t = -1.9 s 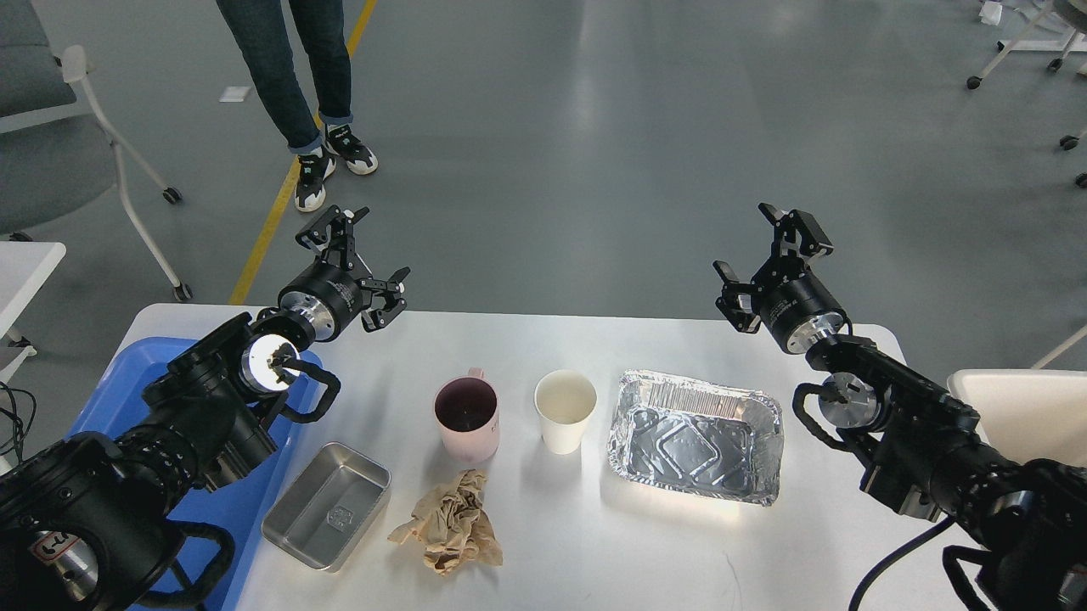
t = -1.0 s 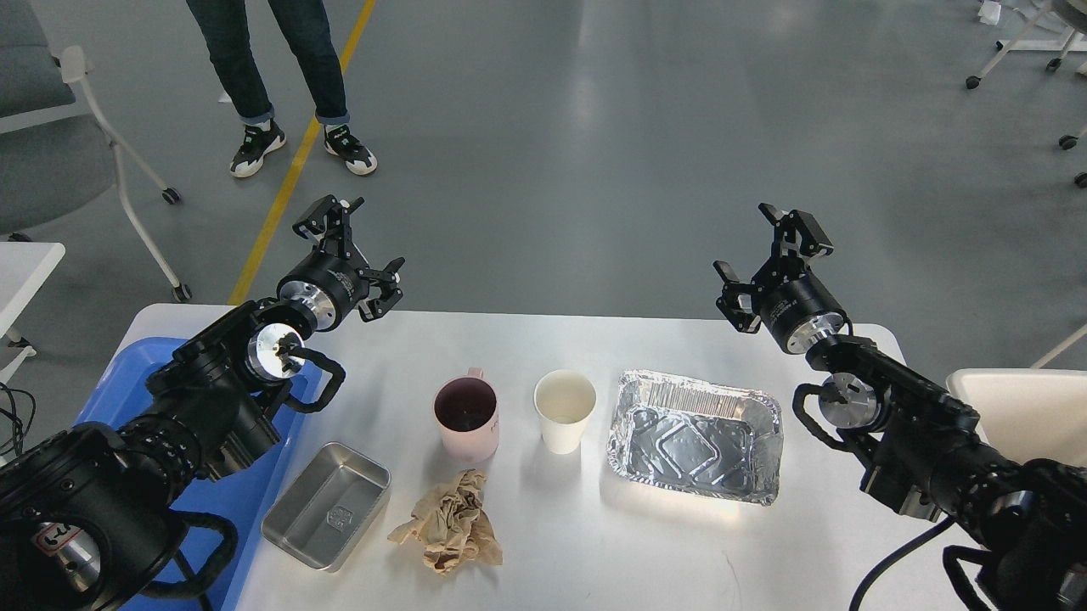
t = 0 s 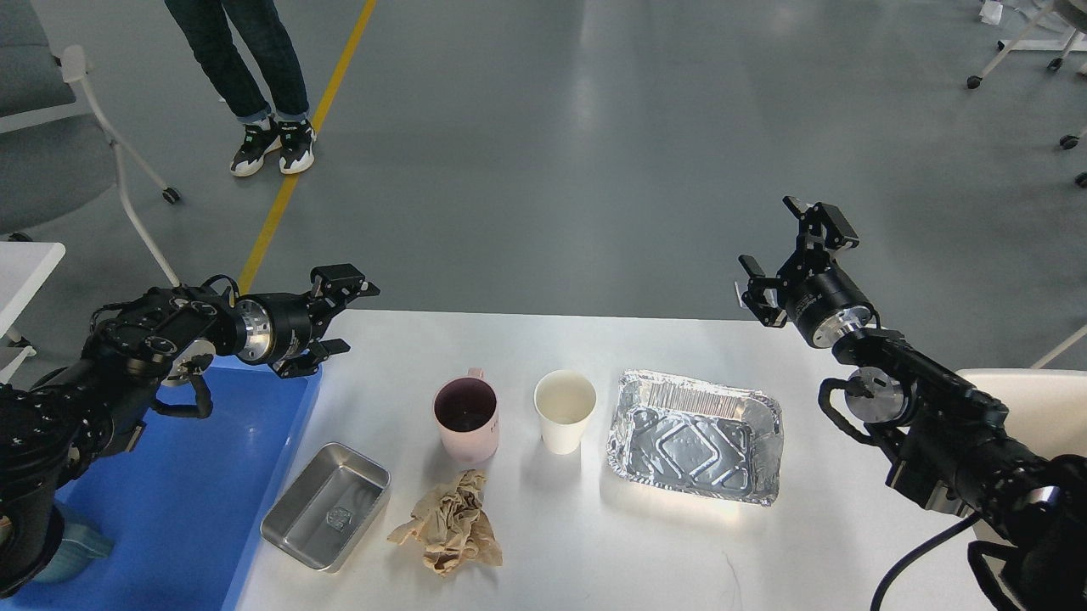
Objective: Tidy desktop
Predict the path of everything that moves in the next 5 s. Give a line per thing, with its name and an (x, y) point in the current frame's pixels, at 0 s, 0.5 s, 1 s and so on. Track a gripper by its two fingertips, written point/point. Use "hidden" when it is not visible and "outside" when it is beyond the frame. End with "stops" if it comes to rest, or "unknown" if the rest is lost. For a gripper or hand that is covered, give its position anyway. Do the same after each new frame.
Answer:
robot's left gripper: (373, 291)/(345, 341) (374, 305)/(345, 354) (452, 240)/(423, 284) (378, 236)/(355, 281) (328, 262)/(299, 303) (172, 354)/(128, 402) (8, 403)/outside (52, 345)/outside (247, 311)/(183, 341) (395, 336)/(335, 356) (455, 384)/(397, 402)

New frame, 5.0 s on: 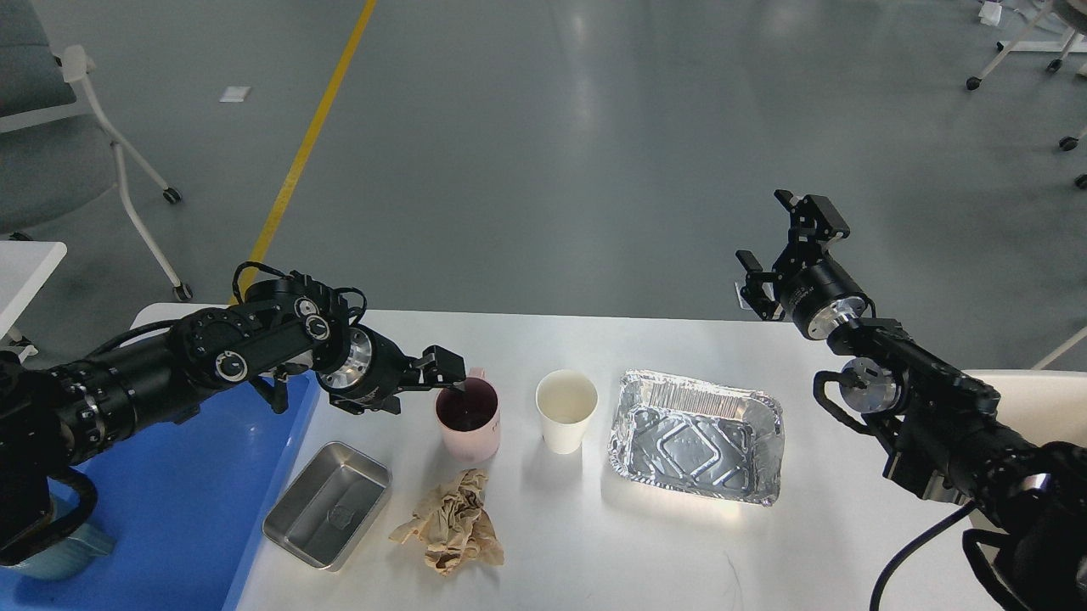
pink mug: (467, 416) (467, 416) (467, 416) (466, 425) (422, 395) (401, 255) (271, 256) (123, 381) (121, 484) (146, 508) (142, 523)
robot's left gripper: (454, 383)/(395, 402) (465, 394)/(407, 413) (456, 408)/(422, 419) (439, 423)/(439, 423) (395, 403)/(395, 403) (364, 244)/(364, 244) (268, 182)/(268, 182) (75, 394)/(75, 394) (80, 505)/(80, 505) (102, 510)/(102, 510) (99, 527)/(99, 527)
robot's right gripper: (776, 189)/(741, 244) (777, 189)/(743, 244) (779, 193)/(744, 248) (779, 195)/(744, 250) (778, 199)/(744, 253) (778, 194)/(744, 249) (779, 188)/(745, 243) (808, 179)/(772, 235) (806, 179)/(771, 234) (796, 179)/(761, 235) (797, 184)/(762, 240)

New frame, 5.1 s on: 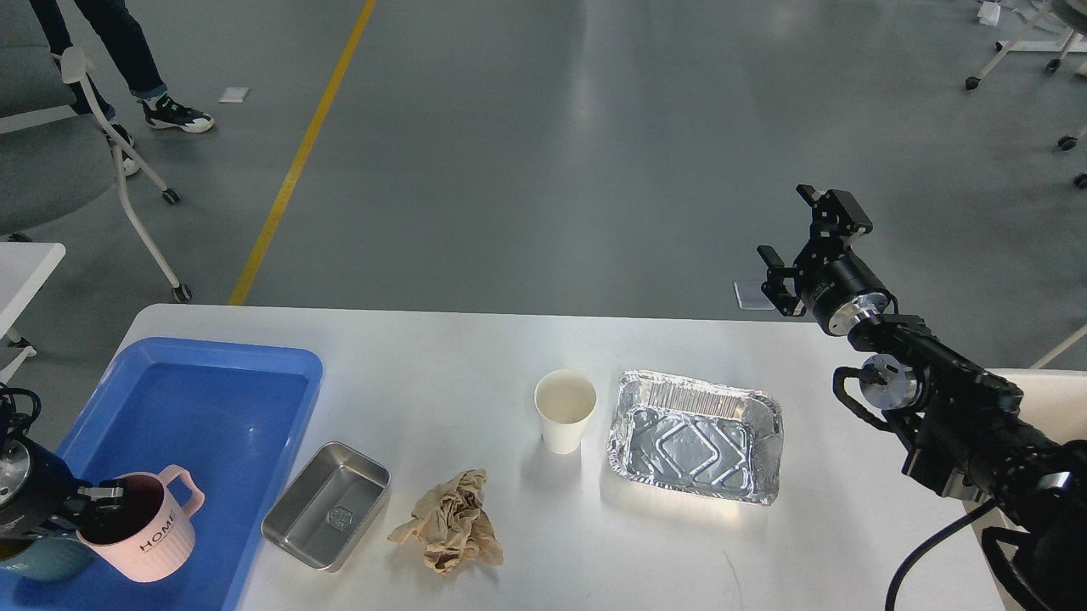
pink mug: (141, 524) (171, 533) (170, 537) stops
robot's left gripper: (100, 527)/(100, 527) (131, 534)/(131, 534) (167, 525)/(83, 542) (187, 471)/(107, 490) (309, 359)/(254, 389) (359, 220)/(333, 257) (272, 330)/(232, 370) (115, 384)/(45, 417) (59, 363)/outside (243, 383)/(176, 409) (291, 437)/(225, 456)

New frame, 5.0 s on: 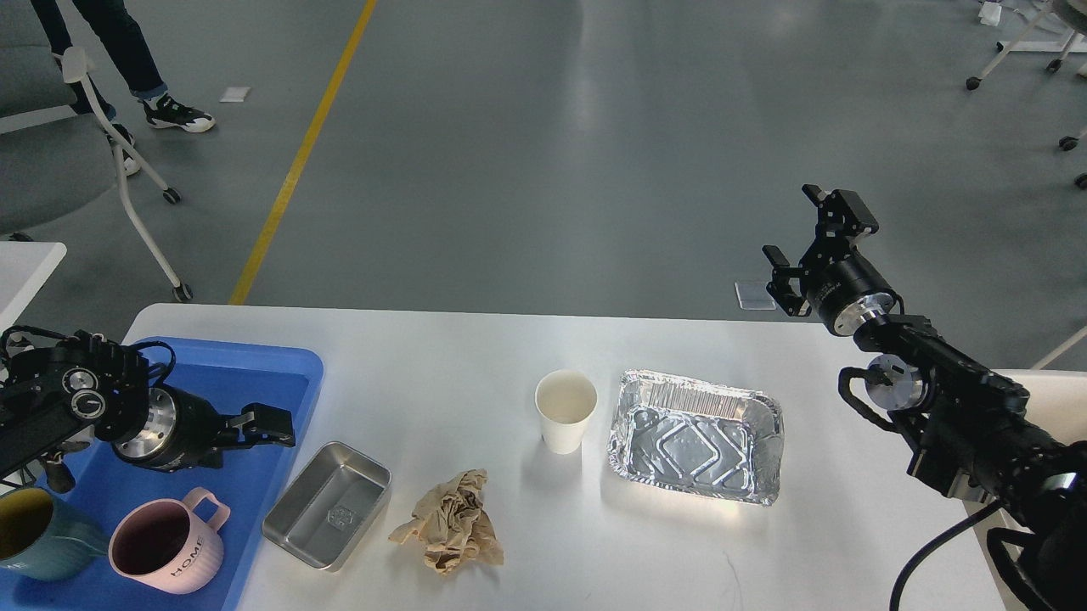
small rectangular steel tray: (326, 506) (326, 506) (326, 506) (326, 506) (327, 506) (332, 493) (330, 484) (340, 444) (366, 306) (286, 205) (103, 250)
robot's left gripper: (291, 437)/(224, 456) (317, 451)/(251, 467) (333, 458)/(271, 474) (317, 470)/(280, 478) (315, 478)/(289, 483) (299, 480)/(298, 481) (293, 478)/(293, 478) (303, 437)/(303, 437) (328, 304)/(328, 304) (244, 188)/(244, 188) (2, 238)/(2, 238)
robot's right gripper: (803, 184)/(767, 239) (805, 188)/(770, 244) (806, 191)/(771, 246) (807, 192)/(771, 247) (807, 193)/(771, 248) (807, 195)/(772, 250) (807, 199)/(772, 254) (813, 201)/(777, 256) (819, 194)/(783, 249) (842, 178)/(804, 234) (830, 167)/(793, 224)

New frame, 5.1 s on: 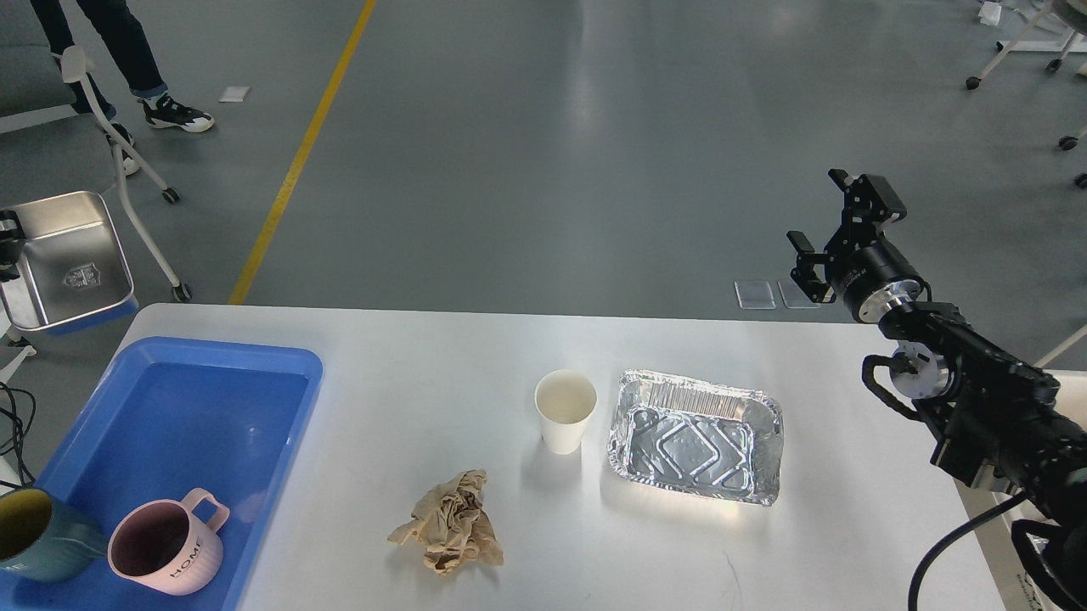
small rectangular steel tray: (65, 261) (136, 357) (169, 382) (181, 387) (176, 409) (191, 416) stops
robot's left gripper: (3, 269)/(3, 269) (94, 386)/(94, 386) (127, 407)/(127, 407) (151, 402)/(151, 402) (136, 435)/(136, 435) (165, 426)/(143, 448) (178, 405)/(129, 454) (226, 131)/(191, 190) (347, 55)/(391, 129) (420, 181)/(472, 230) (412, 206)/(466, 251)
robot's right gripper: (830, 169)/(792, 225) (821, 180)/(785, 235) (805, 188)/(770, 243) (805, 190)/(770, 245) (804, 196)/(770, 250) (805, 200)/(770, 254) (803, 195)/(768, 250) stops

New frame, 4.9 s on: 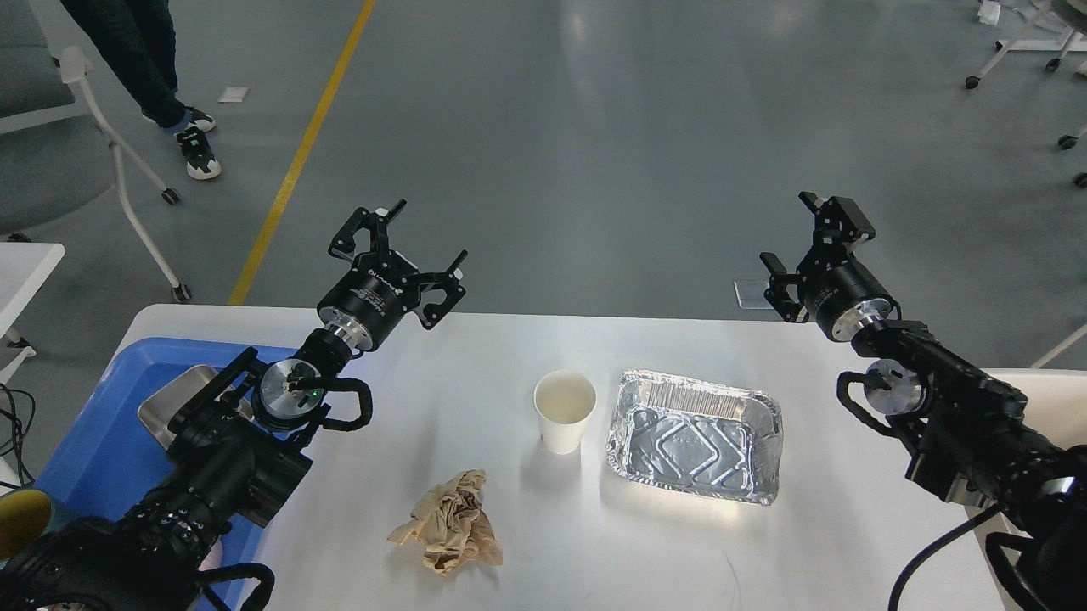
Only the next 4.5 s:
robot's left gripper: (412, 205)/(465, 251) (412, 212)/(466, 257) (407, 219)/(460, 264) (414, 244)/(464, 290) (427, 255)/(474, 303) stops
robot's right gripper: (799, 192)/(764, 247) (800, 184)/(759, 236) (757, 235)/(758, 288) (839, 323)/(860, 365) (998, 371)/(1043, 402) (1051, 373)/outside (886, 391)/(931, 409) (812, 418)/(857, 430) (748, 428)/(793, 435) (734, 438)/(780, 442)

